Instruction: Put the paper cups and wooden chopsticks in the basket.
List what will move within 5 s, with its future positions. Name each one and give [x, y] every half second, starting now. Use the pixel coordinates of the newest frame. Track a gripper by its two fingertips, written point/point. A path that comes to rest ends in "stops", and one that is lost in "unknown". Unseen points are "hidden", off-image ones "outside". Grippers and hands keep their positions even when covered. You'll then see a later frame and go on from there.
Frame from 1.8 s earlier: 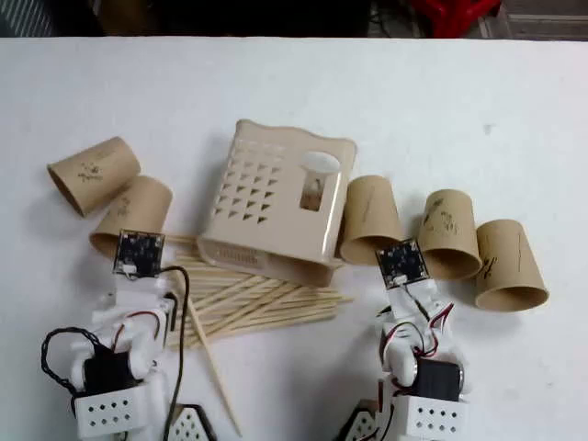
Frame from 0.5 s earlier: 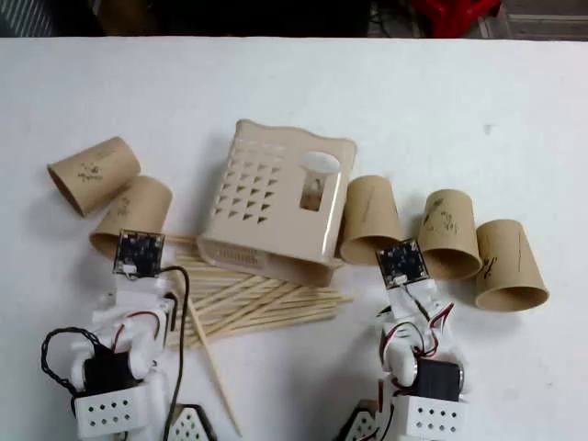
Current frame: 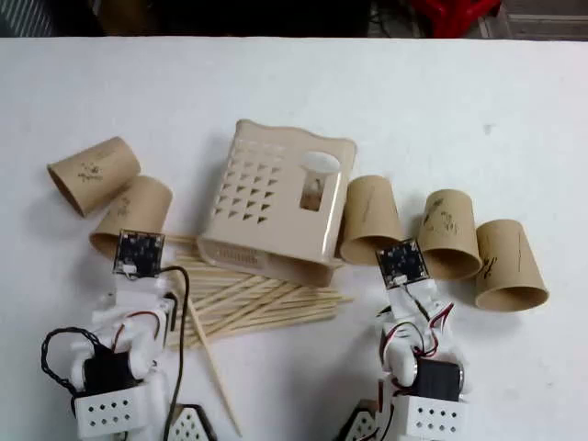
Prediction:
right gripper: [401, 287]/[408, 285] [401, 287]/[408, 285] [401, 287]/[408, 285] [399, 287]/[407, 285] [389, 289]/[396, 286] [383, 290]/[391, 287] [392, 285]/[399, 282] [401, 279]/[409, 276] [391, 265]/[407, 259] [353, 219]/[383, 206] [312, 182]/[349, 167]

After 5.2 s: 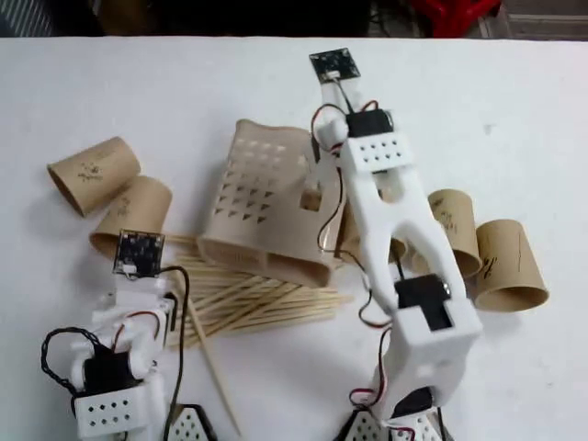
beige plastic basket: [277, 202] [277, 202] [276, 195] [287, 138] [310, 138] [309, 164] [295, 160] [282, 156] [267, 156] [250, 163] [236, 170]
left gripper: [147, 274]/[141, 274] [147, 274]/[141, 274] [147, 274]/[141, 274] [147, 274]/[141, 274] [147, 274]/[141, 274] [147, 274]/[141, 274] [147, 274]/[141, 274] [147, 274]/[141, 274] [142, 267]/[129, 266] [130, 249]/[101, 246] [126, 227]/[81, 223]
right gripper: [311, 186]/[349, 171] [318, 178]/[353, 169] [325, 170]/[347, 165] [344, 111]/[365, 107] [361, 90]/[382, 79] [356, 95]/[376, 74] [340, 94]/[360, 77] [324, 94]/[345, 79] [309, 94]/[329, 79] [296, 95]/[313, 76] [284, 100]/[299, 76]

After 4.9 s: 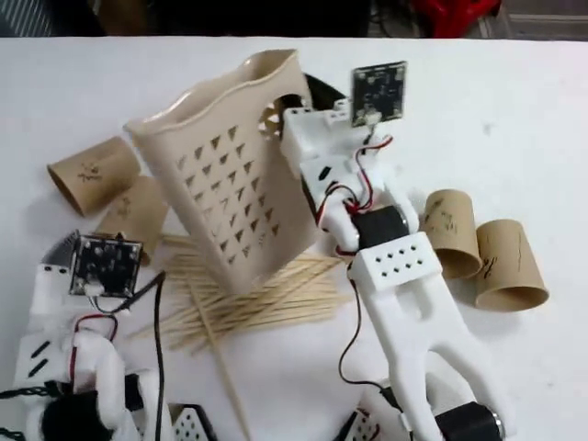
beige plastic basket: [236, 168] [234, 179] [233, 190] [230, 201] [221, 208] [215, 184] [200, 154] [189, 139] [182, 137] [172, 137] [157, 136]
brown paper cup: [94, 175] [94, 175] [94, 175] [94, 175] [94, 175] [94, 175] [62, 145] [31, 82] hidden hidden hidden
brown paper cup: [131, 220] [131, 220] [131, 220] [131, 220] [131, 220] [131, 220] [93, 215] [58, 208] [51, 206] stops
left gripper: [120, 234]/[78, 231] [150, 197]/[94, 193] [179, 160]/[111, 154] [207, 136]/[132, 127] [216, 155]/[165, 140] [196, 148]/[175, 140] [179, 128]/[170, 123] [171, 112]/[161, 109] [164, 110]/[154, 107] [154, 110]/[144, 107] [118, 113]/[86, 110]
right gripper: [285, 96]/[300, 74] [282, 113]/[295, 85] [279, 129]/[290, 95] [274, 146]/[282, 106] [265, 160]/[271, 122] [274, 154]/[287, 133] [281, 158]/[311, 142] [285, 179]/[322, 163] [287, 195]/[323, 178] [288, 202]/[323, 183] [292, 209]/[325, 190]

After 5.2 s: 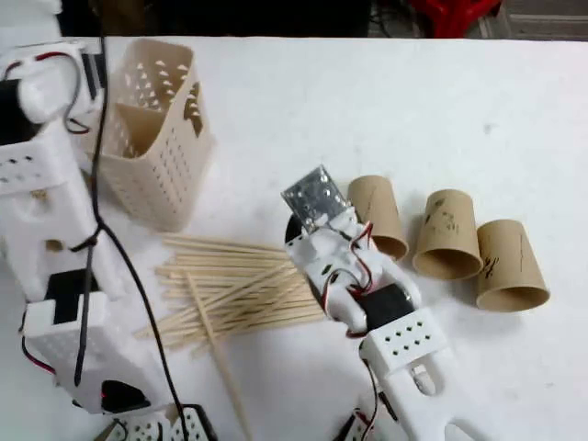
beige plastic basket: [151, 136] [153, 137] [146, 135] [146, 135] [151, 136] [156, 137] [170, 144] [191, 161] [211, 164] [227, 165] [227, 165]
right gripper: [295, 213]/[326, 195] [202, 191]/[225, 171] [183, 164]/[202, 147] [168, 147]/[189, 129] [161, 149]/[179, 121] [158, 150]/[165, 119] [174, 143]/[179, 130] [190, 155]/[198, 143] [207, 155]/[226, 139] [225, 158]/[253, 139] [254, 179]/[283, 160]

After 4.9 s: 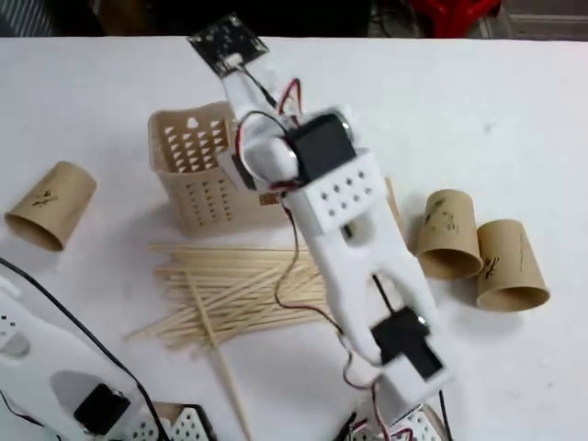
brown paper cup: [51, 206] [51, 206] [58, 198] [64, 190] [64, 190] [64, 190] [66, 189] [67, 186] [69, 189] [51, 189] [141, 153]
left gripper: outside outside outside [47, 214]/[11, 183] [37, 202]/[10, 177] [40, 211]/[20, 187] [55, 214]/[45, 187] [67, 205]/[61, 185] [67, 200]/[62, 189] [47, 188]/[43, 179] [123, 154]/[119, 140]
right gripper: [244, 171]/[274, 152] [292, 211]/[322, 191] [339, 247]/[366, 227] [377, 280]/[403, 260] [398, 293]/[421, 277] [404, 298]/[426, 283] [404, 297]/[421, 286] stops

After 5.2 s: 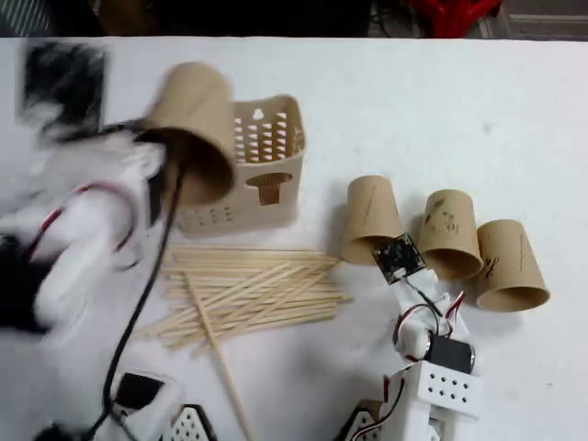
brown paper cup: [188, 134] [215, 136] [242, 139] [263, 141] stops
brown paper cup: [509, 266] [509, 266] [509, 266] [509, 266] [509, 266] [509, 266] [509, 266] [509, 266] [509, 267] [510, 275] [518, 292]
left gripper: [164, 138]/[160, 121] [173, 141]/[159, 126] [183, 144]/[157, 130] [178, 152]/[141, 138] [125, 184]/[82, 171] [134, 230]/[100, 221] [134, 232]/[101, 224] stops
right gripper: [404, 298]/[418, 289] [404, 298]/[418, 289] [404, 298]/[418, 289] [405, 297]/[419, 288] [415, 297]/[434, 279] [453, 305]/[484, 267] [503, 315]/[530, 283] [498, 303]/[521, 276] [497, 295]/[520, 268] [501, 294]/[509, 282] [516, 307]/[526, 298]

